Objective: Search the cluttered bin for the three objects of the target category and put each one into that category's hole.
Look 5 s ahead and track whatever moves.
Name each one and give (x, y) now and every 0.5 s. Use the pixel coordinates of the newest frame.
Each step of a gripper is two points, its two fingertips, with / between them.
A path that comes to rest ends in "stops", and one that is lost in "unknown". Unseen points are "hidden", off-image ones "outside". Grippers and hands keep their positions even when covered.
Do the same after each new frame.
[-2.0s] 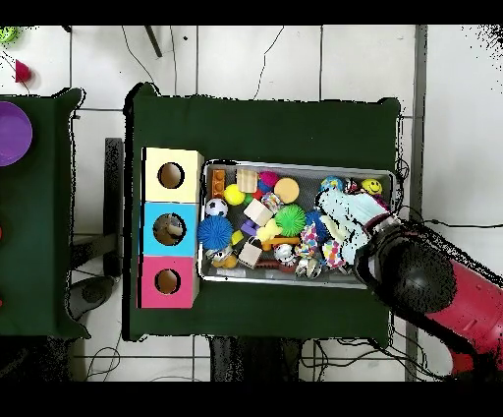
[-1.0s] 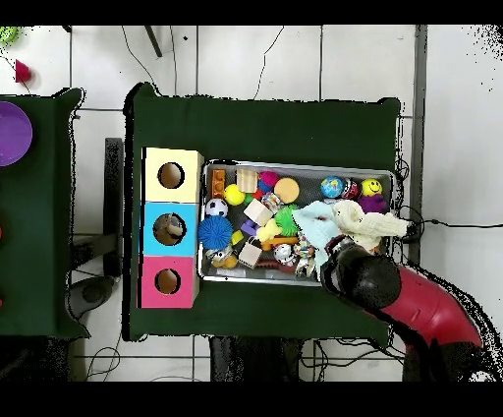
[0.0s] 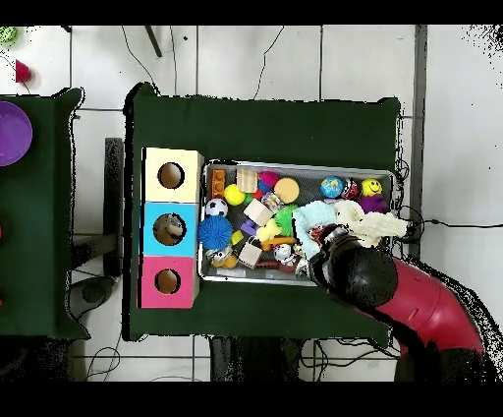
wooden cube: (258, 212) (258, 212) (258, 212) (258, 212) (258, 212) (258, 212) (258, 212) (261, 214) (264, 216) (265, 216) (272, 216)
gripper: (333, 231)/(344, 245) (306, 217)/(317, 230) (291, 212)/(301, 226) (261, 211)/(270, 224) (215, 214)/(224, 227) (218, 216)/(226, 230) (231, 220)/(238, 233) (245, 217)/(252, 230) (253, 220)/(258, 233) (253, 221)/(259, 233) (262, 222)/(269, 234)

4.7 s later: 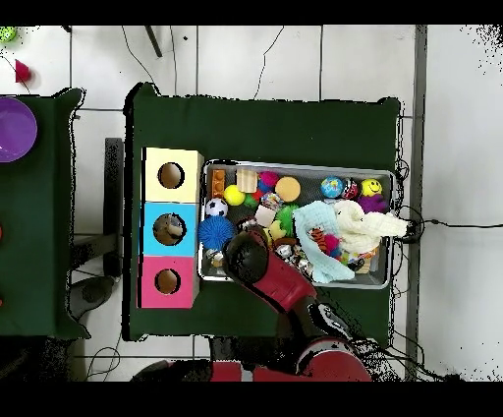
gripper: (253, 221)/(259, 233) (264, 222)/(271, 235) (279, 234)/(287, 246) (298, 232)/(306, 245) (299, 227)/(307, 240) (273, 225)/(283, 238) (258, 220)/(267, 233) (245, 216)/(253, 230) (220, 224)/(227, 238) (212, 226)/(219, 240) (219, 227)/(224, 235)

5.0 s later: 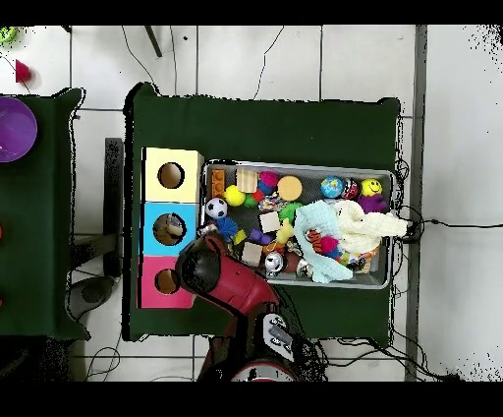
blue spiky ball: (222, 232) (238, 229) (268, 240) (281, 243) (282, 241) (273, 236) (250, 231) (243, 215) stops
purple toy brick: (259, 237) (264, 239) hidden hidden hidden hidden (275, 242) (275, 242) (275, 242) hidden hidden
yellow block: (239, 238) hidden (251, 230) (251, 230) (251, 230) (251, 230) (253, 232) (254, 234) (254, 234) hidden (254, 234)
gripper: (221, 231)/(221, 232) (232, 229)/(232, 229) (272, 240)/(272, 240) (291, 244)/(291, 244) (292, 242)/(292, 242) (282, 238)/(282, 238) (254, 233)/(254, 233) (234, 226)/(242, 236) (238, 222)/(247, 235) (254, 221)/(261, 234) (279, 214)/(286, 228)

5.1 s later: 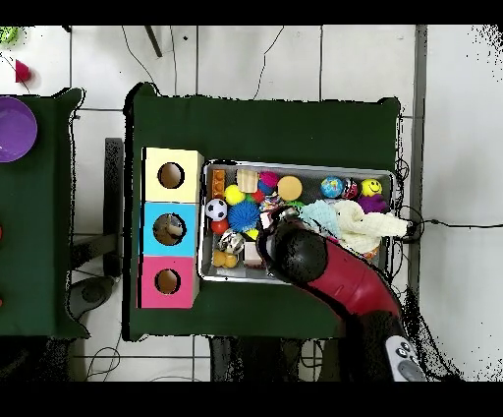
light blue cloth: (322, 240) (322, 240) (322, 240) (322, 240) (322, 240) (322, 240) (322, 240) (320, 241) (314, 241) (303, 242) (294, 242)
cream cloth: (366, 226) (366, 226) (366, 226) (366, 226) (366, 226) (366, 226) (365, 227) (360, 226) (346, 225) (330, 225) (317, 224)
purple toy brick: hidden (275, 242) (275, 242) (275, 242) (275, 242) (275, 242) (275, 242) (275, 242) (274, 242) (268, 242) (263, 242)
purple spiky ball: (373, 207) (373, 207) hidden hidden (373, 207) (372, 207) (370, 207) (366, 208) (357, 209) (348, 212) (345, 213)
globe ball: (332, 186) (332, 186) (332, 186) (332, 186) (332, 186) (332, 186) (331, 186) (330, 186) (326, 186) (322, 186) (320, 186)
gripper: (285, 212)/(292, 227) (324, 200)/(330, 215) (355, 187)/(361, 203) (360, 190)/(366, 204) (364, 199)/(371, 212) (366, 209)/(373, 222) (355, 212)/(363, 223) (341, 210)/(350, 221) (328, 210)/(336, 222) (311, 213)/(318, 225) (299, 215)/(303, 228)

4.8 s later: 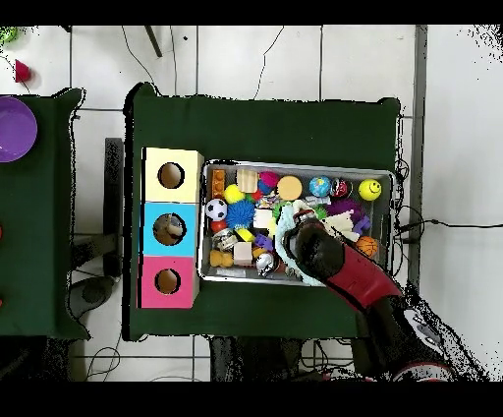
light blue cloth: (298, 242) (289, 242) (281, 242) (279, 242) (281, 243) (284, 245) (286, 246) stops
cream cloth: (322, 225) (309, 224) (293, 225) (290, 226) (303, 228) (311, 229) stops
polka dot cloth: hidden (322, 242) (309, 244) (306, 245) (336, 247) (349, 248) stops
gripper: (305, 214)/(311, 227) (295, 214)/(298, 228) (280, 218)/(284, 233) (272, 226)/(275, 240) (289, 228)/(292, 243) (312, 224)/(315, 239) (330, 216)/(334, 231) (377, 208)/(379, 224) (402, 206)/(404, 220) (390, 201)/(393, 215) (387, 198)/(392, 211)

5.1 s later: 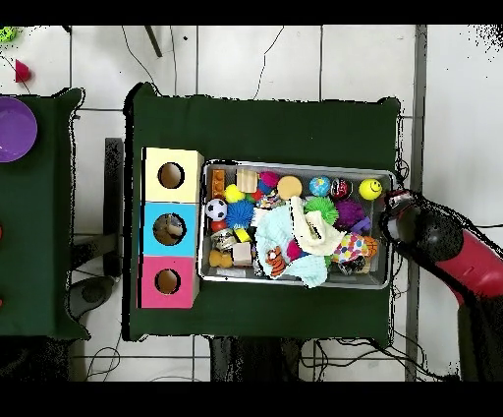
gripper: (391, 195)/(395, 209) (391, 189)/(395, 203) (378, 185)/(384, 198) (369, 185)/(375, 199) (363, 189)/(368, 202) (351, 197)/(357, 210) (352, 198)/(357, 210) (344, 203)/(350, 216) (345, 206)/(349, 215) (350, 209)/(350, 209) (360, 217)/(360, 217)

